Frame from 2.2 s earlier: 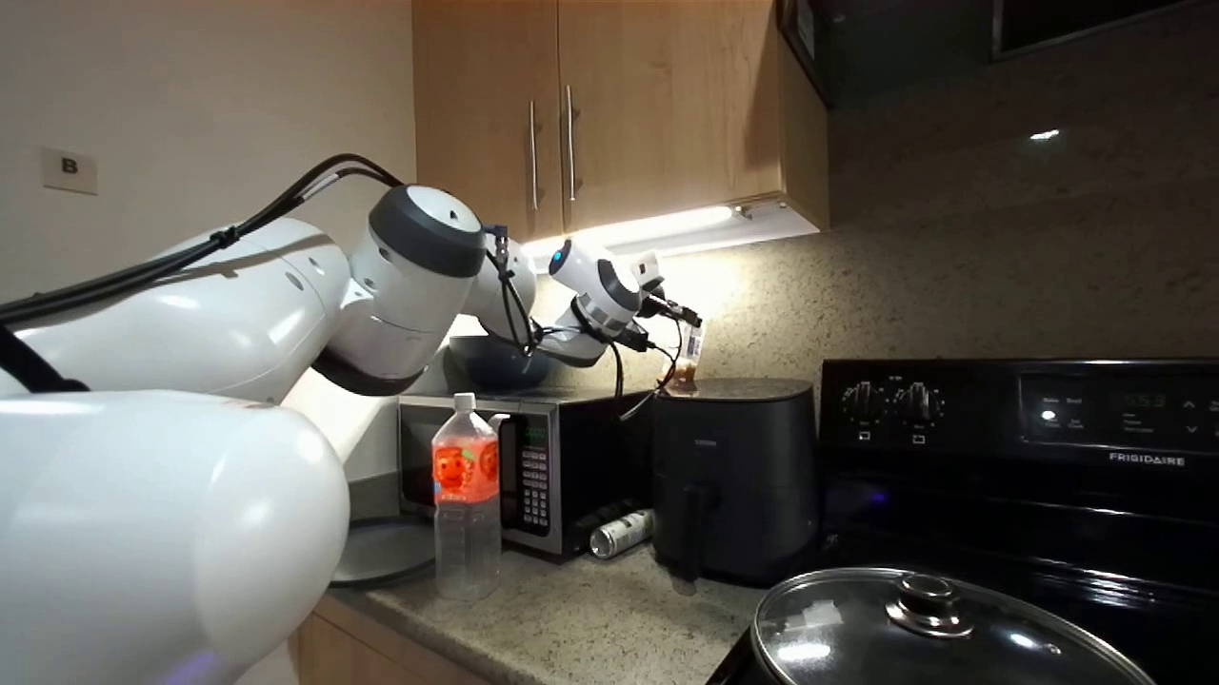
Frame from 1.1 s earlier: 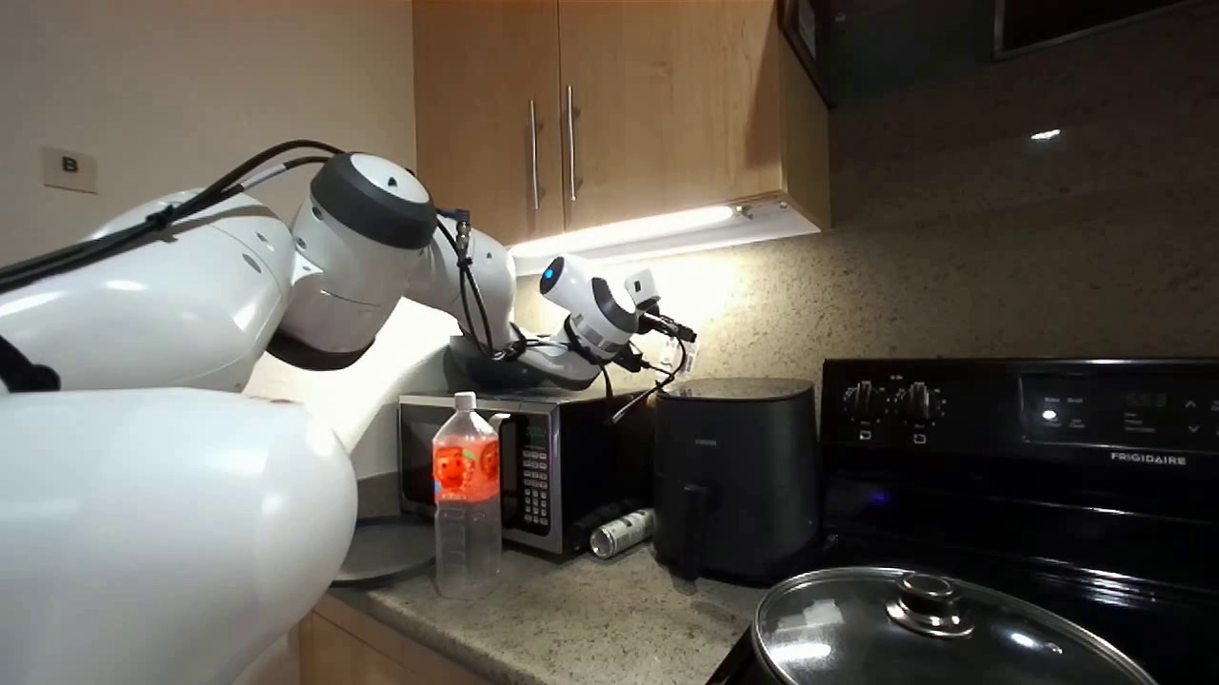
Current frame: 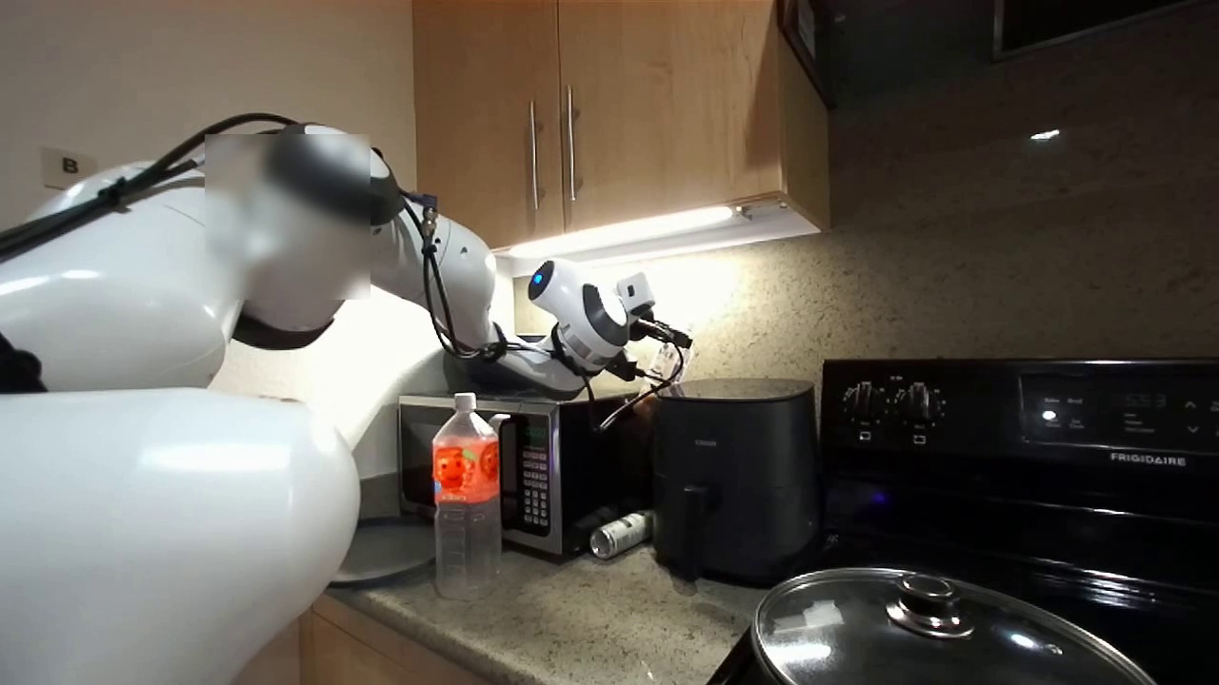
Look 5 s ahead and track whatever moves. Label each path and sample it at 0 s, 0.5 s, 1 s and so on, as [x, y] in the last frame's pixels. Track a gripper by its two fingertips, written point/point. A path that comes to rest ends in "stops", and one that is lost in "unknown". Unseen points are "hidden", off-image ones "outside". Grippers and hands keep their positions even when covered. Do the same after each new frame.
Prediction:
gripper: [690, 343]/[674, 337] [699, 336]/[684, 330] [722, 350]/[706, 344] [722, 356]/[700, 347] [708, 353]/[678, 339] [709, 352]/[678, 337] [691, 341]/[662, 324] [680, 326]/[651, 311] [678, 332]/[650, 316] [672, 327]/[647, 311] [688, 338]/[666, 327]

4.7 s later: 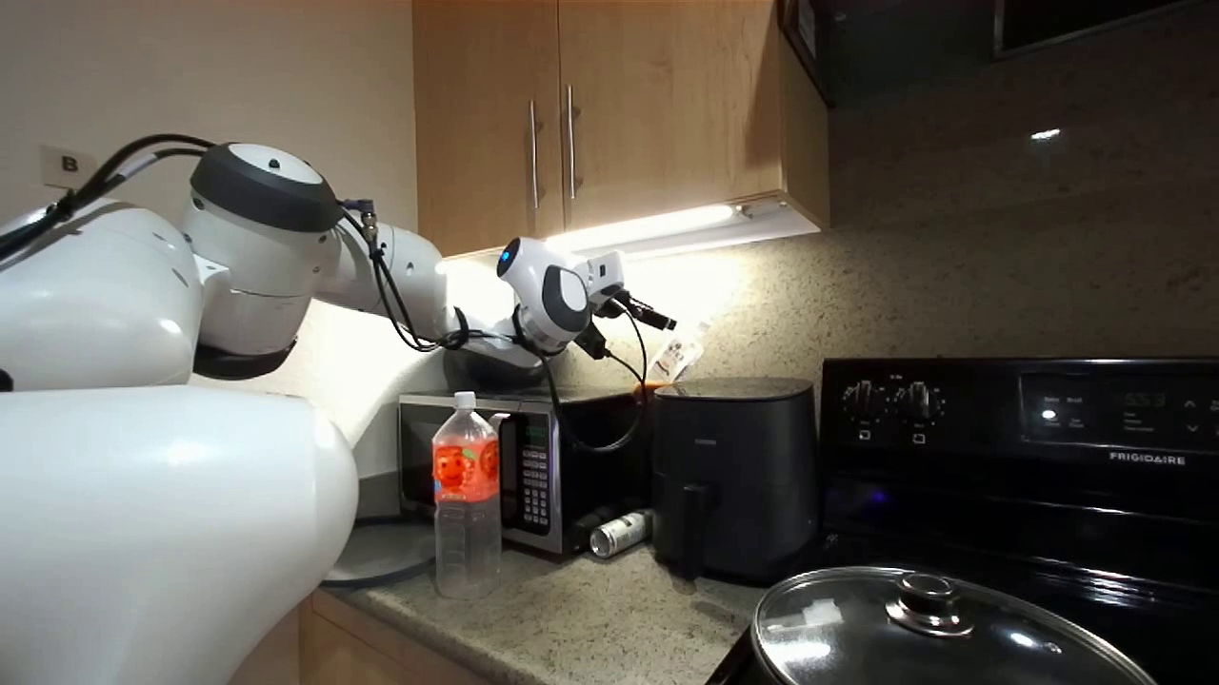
small plastic bottle with brown drink: [670, 363] [670, 363] [671, 363] [679, 351] [697, 315] [692, 322] [687, 329] [693, 335] [741, 333] [789, 331] [791, 373]
gripper: [674, 325]/[649, 309] [694, 349]/[672, 339] [696, 354]/[678, 347] [707, 341]/[689, 335] [721, 295]/[705, 293] [717, 299]/[702, 297] [709, 315]/[695, 316] [706, 315]/[693, 318] [745, 314]/[732, 315] [831, 309]/[820, 307] [810, 354]/[800, 352]

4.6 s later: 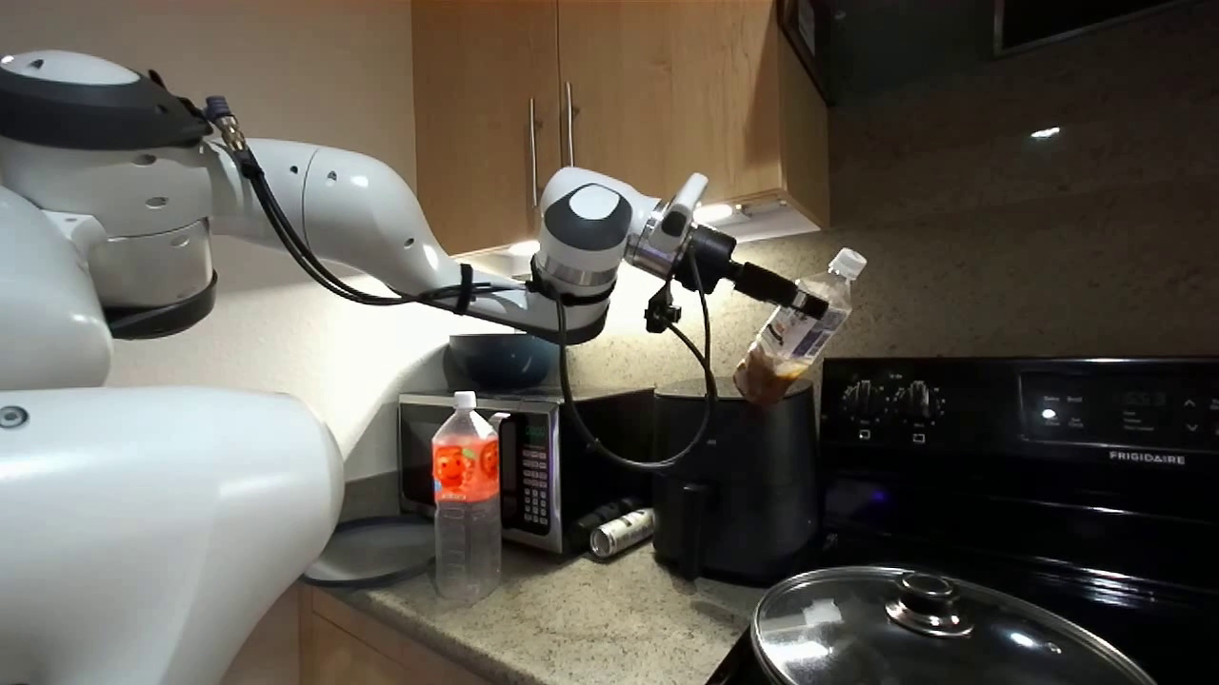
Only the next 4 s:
small plastic bottle with brown drink: [798, 331] [789, 384] [780, 436] [771, 457] [754, 499] [750, 526] [752, 548] [752, 549] [739, 544]
gripper: [826, 311]/[814, 309] [808, 367]/[798, 365] [809, 420]/[800, 417] [805, 432]/[796, 430] [782, 479]/[773, 479] [782, 502]/[772, 506] [788, 504]/[775, 512] [801, 495]/[788, 504] [809, 423]/[794, 436]

